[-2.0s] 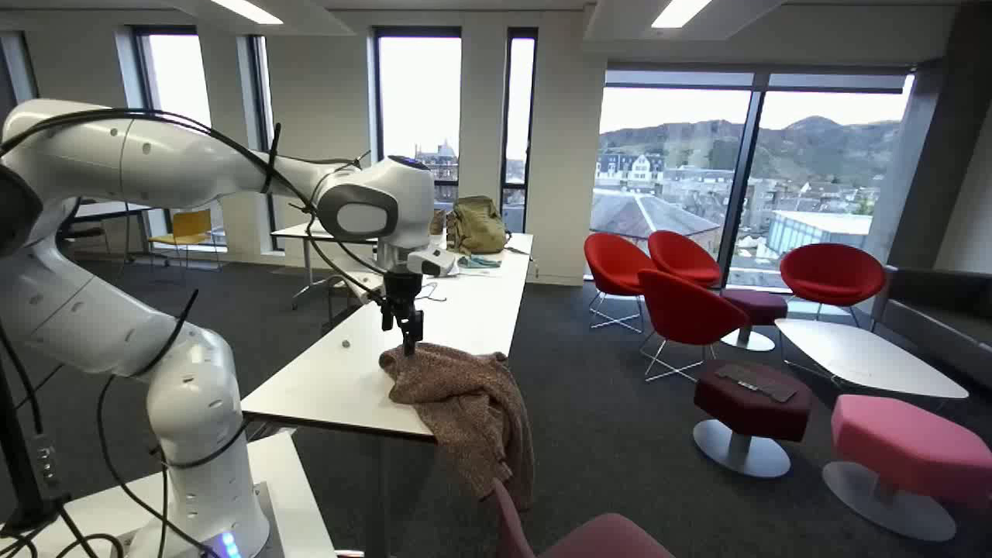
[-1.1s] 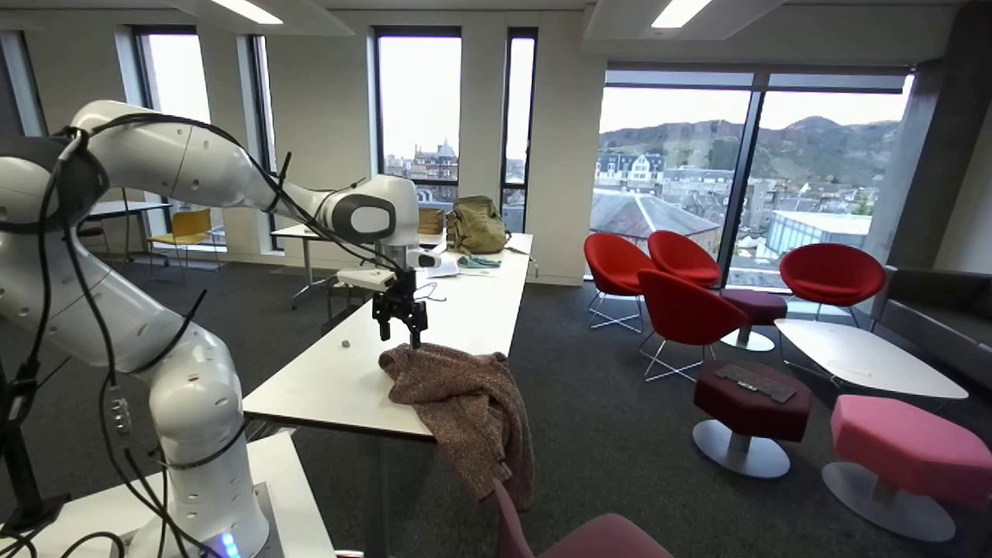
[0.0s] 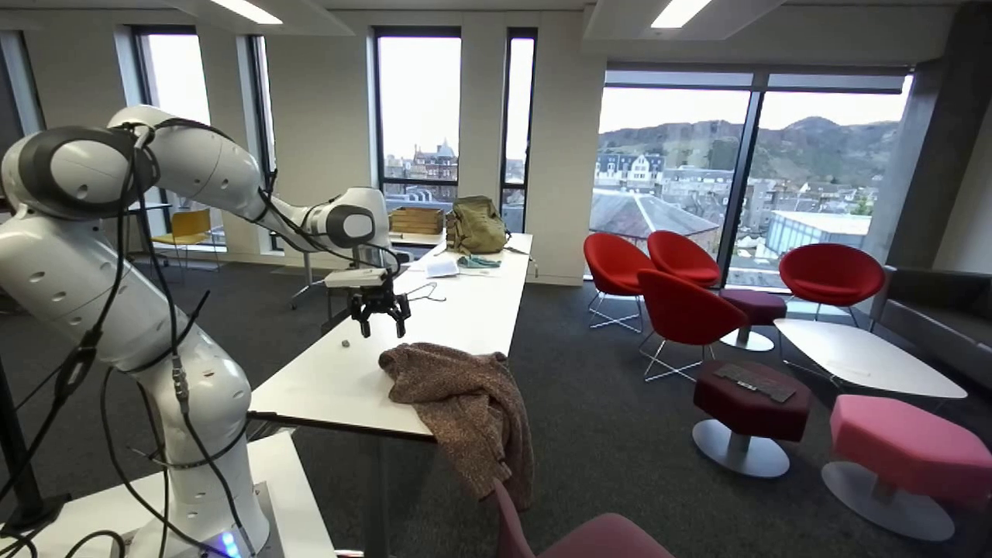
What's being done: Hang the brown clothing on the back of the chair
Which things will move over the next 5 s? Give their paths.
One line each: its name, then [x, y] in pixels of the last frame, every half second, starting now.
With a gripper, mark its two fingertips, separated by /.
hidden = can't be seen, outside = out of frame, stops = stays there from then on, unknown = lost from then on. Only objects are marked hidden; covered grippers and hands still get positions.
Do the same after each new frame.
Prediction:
gripper: [401, 337]/[370, 337] [378, 336]/[347, 342] [376, 333]/[346, 340] [376, 333]/[346, 340] [392, 327]/[365, 341] [394, 322]/[369, 336] [393, 324]/[369, 339] [398, 326]/[375, 341] [399, 329]/[376, 344] [399, 339]/[376, 353] [402, 358]/[378, 371]

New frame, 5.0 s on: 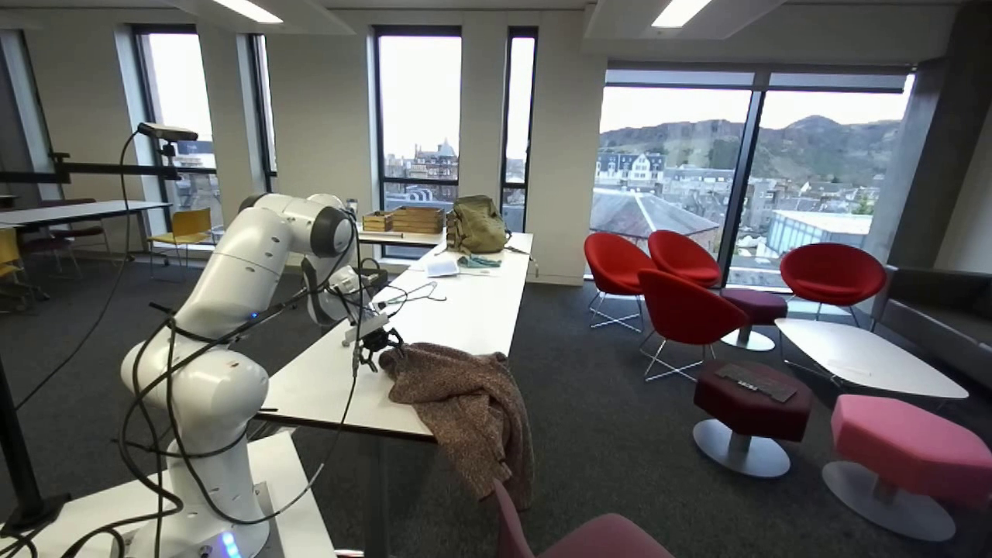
brown knitted sweater: [467, 408] [467, 408] [467, 408] [467, 408] [467, 408] [467, 408] [468, 407] [465, 404] [462, 401] [457, 397] [446, 394]
gripper: [402, 358]/[378, 371] [403, 351]/[380, 366] [407, 347]/[385, 362] [409, 339]/[388, 356] [408, 340]/[393, 352] [404, 346]/[401, 348] [396, 353]/[395, 354] [392, 349]/[391, 349] [384, 326]/[383, 327] [367, 297]/[366, 298] [354, 290]/[352, 290]

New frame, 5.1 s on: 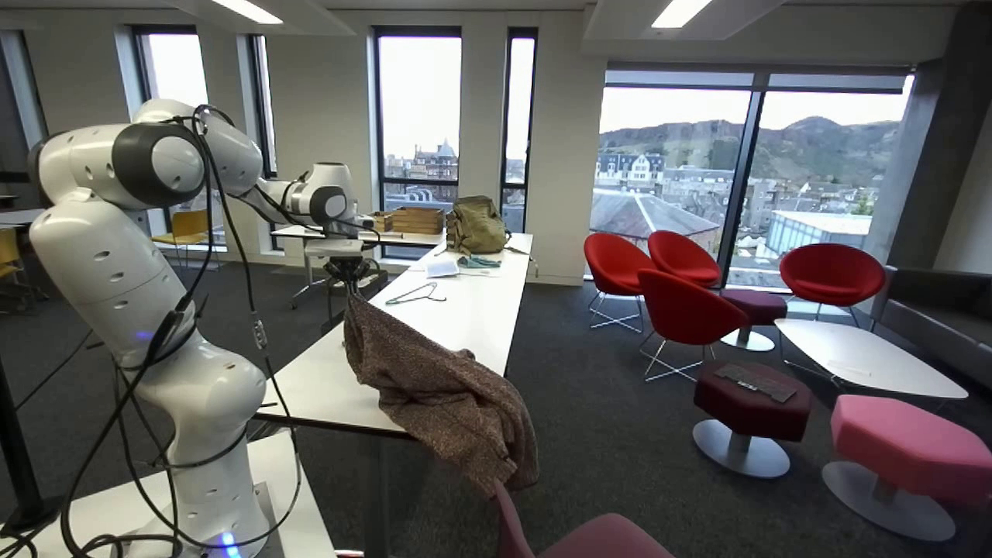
brown knitted sweater: [443, 394] [445, 398] [447, 398] [449, 397] [451, 406] [453, 418] [475, 419] [493, 416] [500, 413] [507, 409] [515, 415]
gripper: [355, 294]/[353, 294] [357, 310]/[355, 310] [356, 310]/[355, 310] [384, 309]/[382, 309] [429, 277]/[428, 277] [464, 257]/[463, 258] [494, 258]/[493, 258] [504, 259]/[503, 259] [514, 255]/[513, 256] [523, 249]/[521, 249] [541, 261]/[540, 261]

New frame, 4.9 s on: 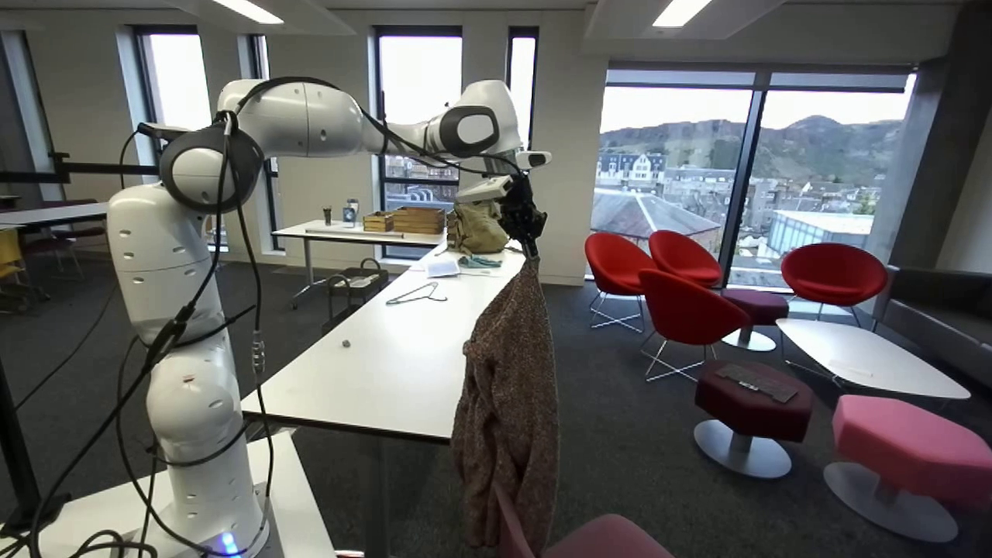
brown knitted sweater: [510, 414] [551, 425] [560, 442] [567, 458] [568, 475] [531, 483] [518, 475] [497, 473] [477, 492] [477, 504] [509, 526]
gripper: [535, 259]/[533, 259] [582, 284]/[581, 284] [610, 281]/[608, 281] [622, 301]/[620, 301] [569, 360]/[567, 359] [515, 392]/[514, 391] [491, 372]/[490, 370] [451, 366]/[450, 365] [404, 403]/[403, 402] [391, 420]/[389, 414] [400, 427]/[391, 402]

